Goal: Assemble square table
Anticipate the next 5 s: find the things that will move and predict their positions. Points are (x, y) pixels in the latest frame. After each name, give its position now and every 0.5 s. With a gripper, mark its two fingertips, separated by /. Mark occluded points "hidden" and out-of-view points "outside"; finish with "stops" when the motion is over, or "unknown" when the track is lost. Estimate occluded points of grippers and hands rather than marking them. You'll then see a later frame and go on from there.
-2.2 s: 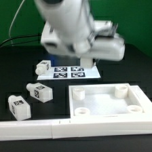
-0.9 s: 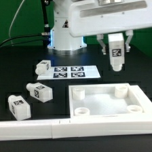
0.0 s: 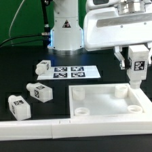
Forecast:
white table leg with tags: (138, 66) (141, 75) (138, 85) (138, 90) (138, 93) (137, 94) (137, 94) (137, 94) (136, 94) stops
gripper: (129, 67)/(143, 66) (133, 76)/(147, 74) (130, 86)/(143, 85) (129, 91)/(142, 90) (129, 95)/(142, 94) (122, 95)/(148, 94) (123, 84)/outside (120, 87)/outside (129, 86)/(143, 86) (132, 85)/(145, 88) (137, 85)/(144, 89)

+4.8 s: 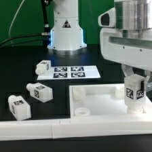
gripper: (134, 85)/(144, 88) (137, 85)/(145, 90) (126, 86)/outside (121, 88)/outside (130, 88)/(144, 88) (132, 84)/(140, 88) (132, 84)/(140, 90) (125, 85)/outside (123, 88)/outside (130, 87)/(144, 89) (131, 85)/(138, 90)

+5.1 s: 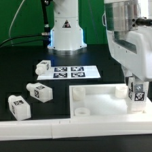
gripper: (131, 85)/(137, 90) (125, 82)/(144, 89) (121, 83)/outside (120, 90)/outside (128, 89)/(143, 89) (130, 87)/(139, 91) (132, 87)/(139, 92) (122, 86)/outside (124, 89)/outside (131, 89)/(145, 90) (132, 86)/(142, 90)

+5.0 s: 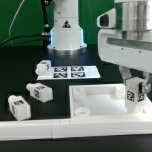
gripper: (132, 86)/(142, 90) (134, 87)/(139, 91) (124, 86)/outside (122, 89)/outside (129, 89)/(148, 90) (131, 87)/(143, 90) (133, 87)/(139, 91) (135, 87)/(134, 92) (137, 81)/(135, 89) (137, 69)/(134, 79) (128, 70)/(130, 79)

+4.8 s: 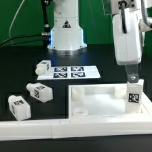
gripper: (136, 70)/(135, 79) (107, 66)/(116, 73) (99, 70)/(118, 75) (72, 74)/(97, 76) (55, 81)/(85, 82) (46, 83)/(76, 82) (40, 84)/(67, 80) (36, 84)/(63, 79) (33, 82)/(59, 76) (35, 86)/(59, 81) (35, 88)/(59, 82)

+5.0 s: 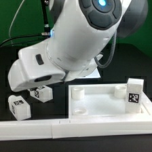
white table leg with tags: (40, 92) (40, 92) (40, 92) (40, 92) (39, 93) (36, 93) (34, 93) stops
gripper: (35, 88)/(59, 82) (32, 87)/(56, 83) (34, 85)/(58, 82) (28, 87)/(51, 85) (31, 84)/(45, 83) (38, 83)/(38, 83) (34, 76)/(37, 76) (14, 67)/(37, 67) (15, 71)/(41, 72) (12, 73)/(38, 74) (12, 75)/(39, 76)

